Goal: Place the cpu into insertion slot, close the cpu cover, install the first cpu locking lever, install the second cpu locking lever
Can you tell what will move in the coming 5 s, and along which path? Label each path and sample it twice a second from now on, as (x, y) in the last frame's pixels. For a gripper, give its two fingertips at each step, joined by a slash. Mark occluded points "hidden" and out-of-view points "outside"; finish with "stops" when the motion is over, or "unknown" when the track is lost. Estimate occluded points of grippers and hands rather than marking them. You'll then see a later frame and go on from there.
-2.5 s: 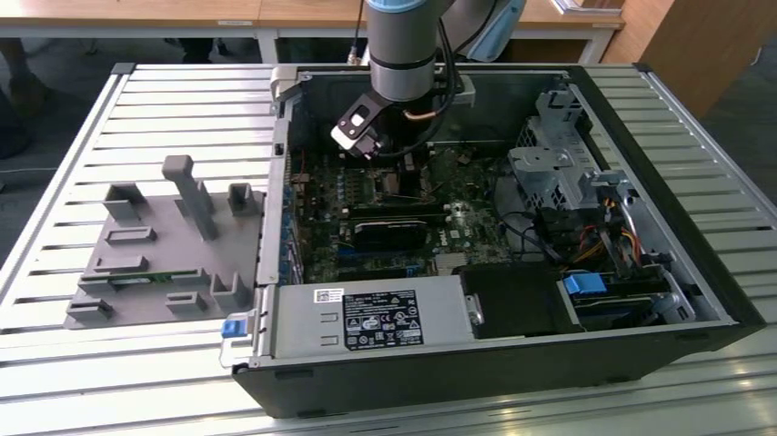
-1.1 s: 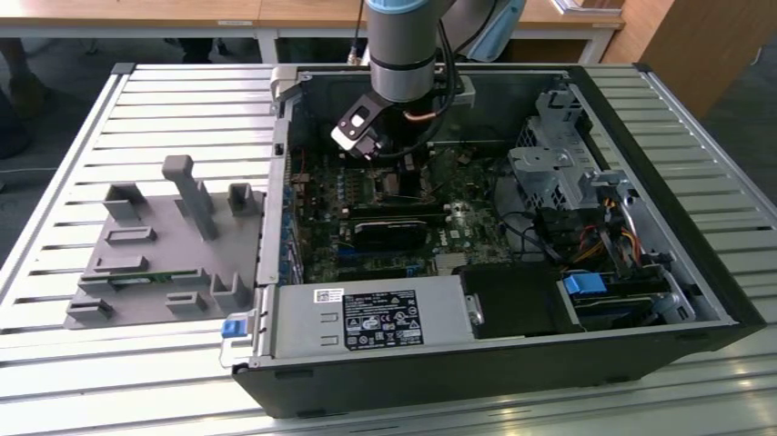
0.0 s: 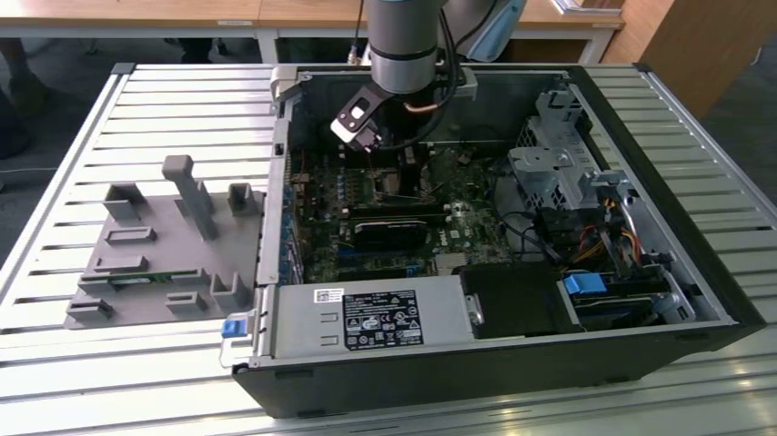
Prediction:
gripper: (414, 212)/(408, 187) (414, 209)/(408, 185) (413, 204)/(409, 189) (411, 197)/(411, 195) (411, 196)/(411, 196) (411, 195)/(411, 194) (411, 194)/(411, 194) (412, 192)/(412, 192) (412, 191)/(412, 191) stops

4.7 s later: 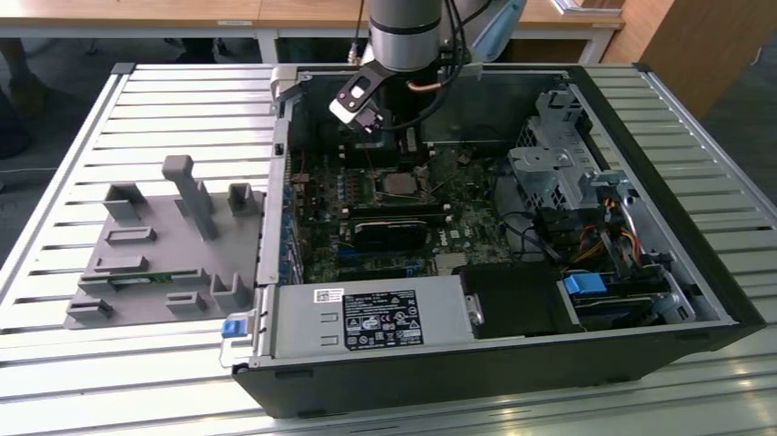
gripper: (412, 188)/(412, 187) (412, 184)/(412, 184) (412, 181)/(412, 180) (413, 184)/(413, 183) (414, 186)/(414, 186) (414, 183)/(414, 182) (416, 181)/(416, 181) (425, 179)/(425, 179) (430, 174)/(430, 174) (442, 173)/(442, 172) (449, 171)/(449, 171)

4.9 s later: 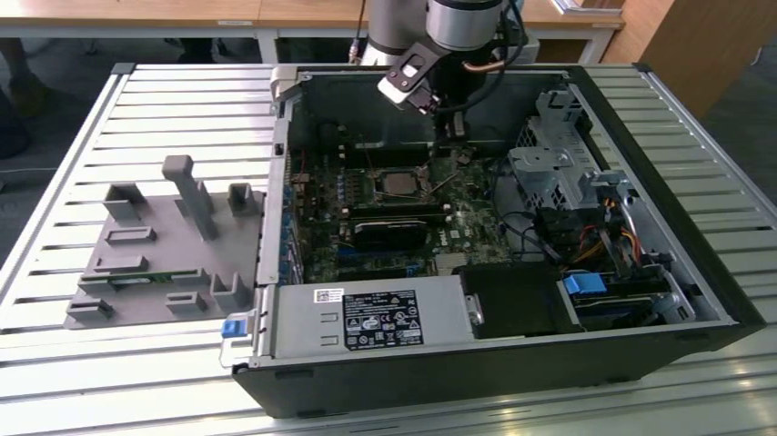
gripper: (448, 172)/(448, 171) (452, 170)/(451, 170) (455, 169)/(455, 169) (459, 169)/(458, 169) (460, 169)/(460, 168) (462, 169)/(462, 168) (463, 168)/(463, 168) (464, 168)/(464, 168) (467, 167)/(467, 166) (472, 166)/(472, 166) (475, 167)/(475, 167)

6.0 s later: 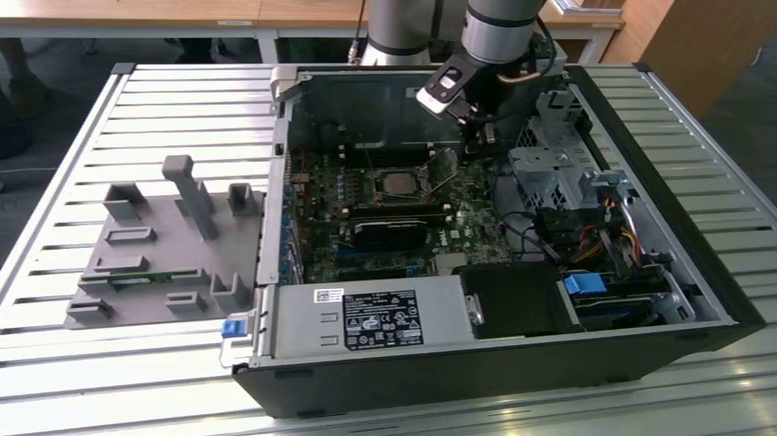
metal CPU socket cover: (442, 170) (440, 169) (437, 168) (433, 168) (429, 168) (425, 167) (419, 170) (413, 173) (408, 177) (402, 180) (399, 182)
gripper: (475, 173)/(475, 172) (471, 174)/(471, 173) (464, 175)/(464, 175) (455, 176)/(455, 176) (450, 177)/(449, 177) (445, 178)/(445, 178) (443, 180)/(442, 179) (440, 181)/(440, 181) (436, 183)/(436, 183) (429, 185)/(429, 185) (426, 190)/(426, 190)

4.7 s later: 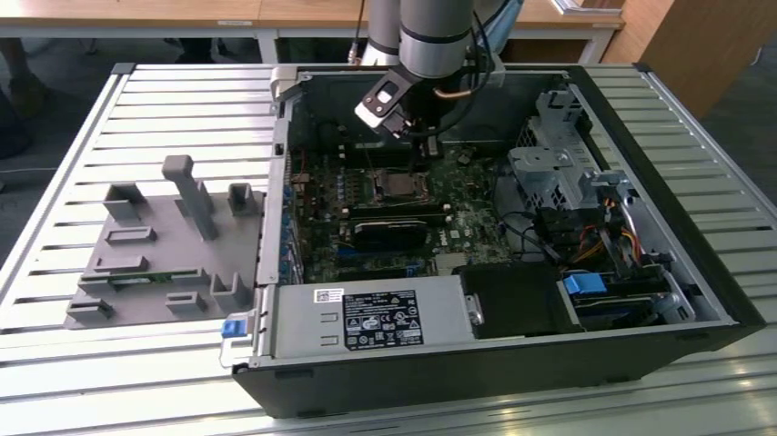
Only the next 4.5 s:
gripper: (427, 187)/(426, 186) (425, 192)/(425, 192) (421, 195)/(421, 194) (418, 195)/(417, 195) (417, 195)/(417, 195) (415, 196)/(415, 195) (413, 196)/(413, 196) (411, 196)/(411, 196) (409, 197)/(409, 197) (404, 198)/(404, 198)

